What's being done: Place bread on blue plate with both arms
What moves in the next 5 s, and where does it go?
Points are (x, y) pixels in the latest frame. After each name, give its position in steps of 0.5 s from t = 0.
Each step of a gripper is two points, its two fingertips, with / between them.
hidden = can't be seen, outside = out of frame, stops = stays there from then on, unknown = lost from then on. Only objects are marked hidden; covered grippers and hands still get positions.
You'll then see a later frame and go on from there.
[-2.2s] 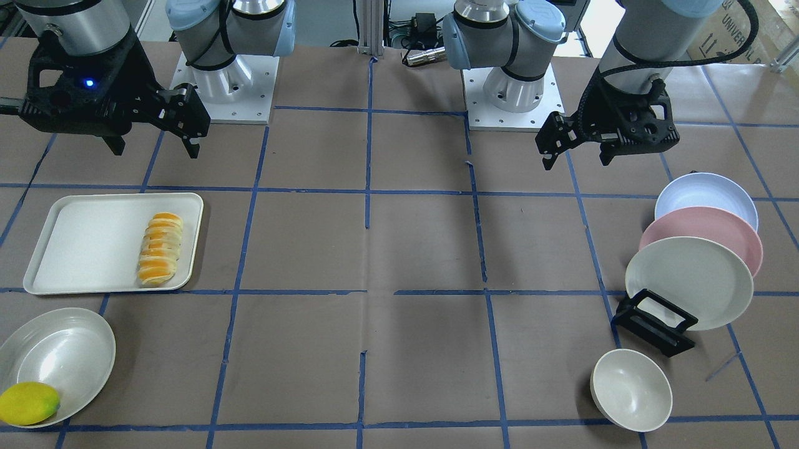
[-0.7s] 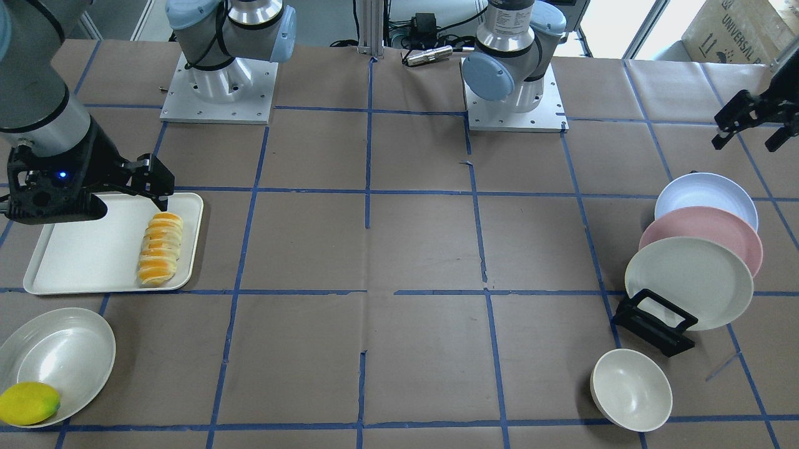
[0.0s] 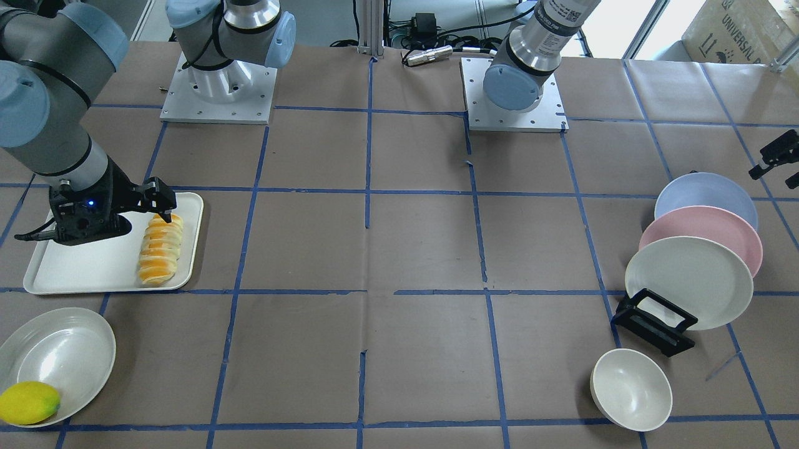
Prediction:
blue plate: (705, 215) (705, 215) (705, 215) (705, 215) (705, 214) (704, 213) (699, 194) (688, 156) (677, 117) (601, 148) (497, 207)
robot's left gripper: (787, 184)/(753, 176) (755, 220)/(728, 208) (763, 228)/(735, 217) (763, 234)/(736, 224) (753, 238)/(732, 229) (740, 234)/(739, 234) (753, 216)/(752, 215) (752, 150)/(750, 150) (704, 132)/(703, 131) (592, 184)/(590, 184) (482, 221)/(481, 221)
robot's right gripper: (167, 219)/(114, 231) (166, 227)/(116, 236) (162, 239)/(116, 245) (161, 243)/(116, 242) (170, 242)/(128, 239) (174, 249)/(133, 246) (181, 254)/(141, 250) (186, 255)/(145, 251) (184, 254)/(141, 252) (180, 254)/(153, 253) (170, 256)/(161, 256)

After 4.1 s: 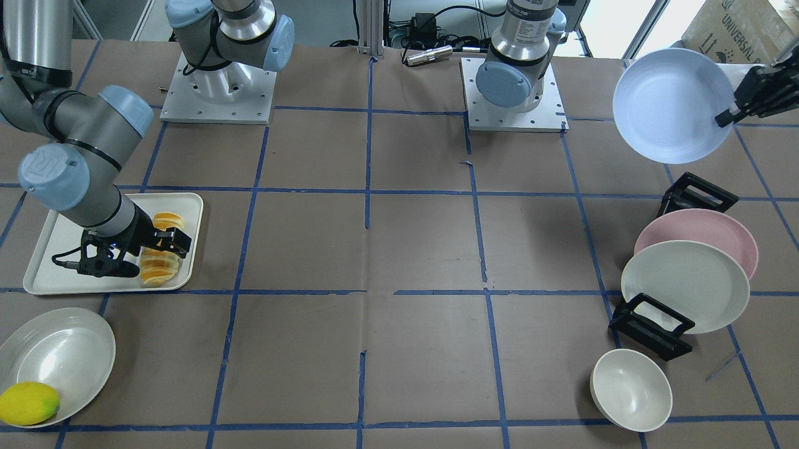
striped bread loaf: (160, 248) (155, 248) (150, 247) (154, 244) (186, 234) (220, 223) (277, 221) (317, 246) (356, 273) (377, 290) (376, 295)
blue plate: (674, 106) (570, 166) (466, 225) (386, 272) (389, 278) (392, 284) stops
robot's left gripper: (674, 147)/(672, 146) (556, 196)/(554, 195) (461, 235)/(460, 235) (435, 272)/(432, 272) (461, 273)/(434, 277) (529, 274)/(488, 269) (601, 240)/(556, 234) (638, 177)/(585, 169) (597, 182)/(541, 178) (587, 177)/(531, 171) (593, 176)/(537, 170)
robot's right gripper: (183, 254)/(143, 252) (178, 255)/(158, 254) (166, 256)/(158, 256) (148, 255)/(140, 255) (159, 251)/(152, 251) (225, 231)/(217, 232) (281, 226)/(273, 227) (323, 252)/(316, 254) (364, 282)/(357, 283) (379, 298)/(372, 299) (388, 296)/(368, 299)

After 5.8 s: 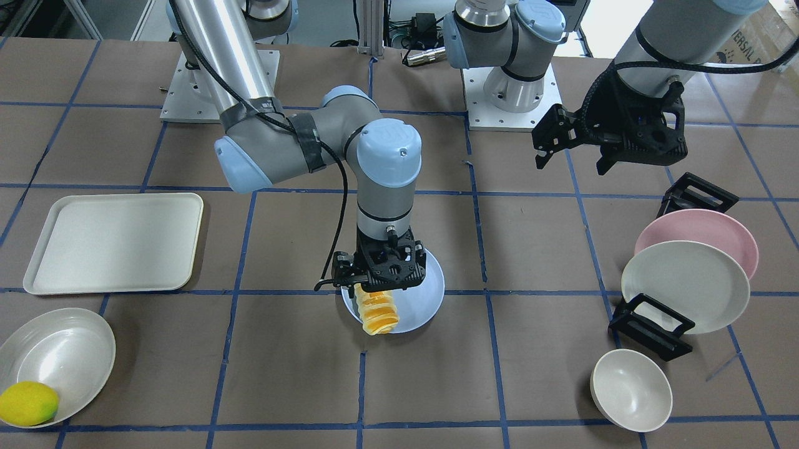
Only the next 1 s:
robot's right gripper: (401, 285)/(353, 292) (332, 277)/(270, 283) (222, 186)/(153, 187)

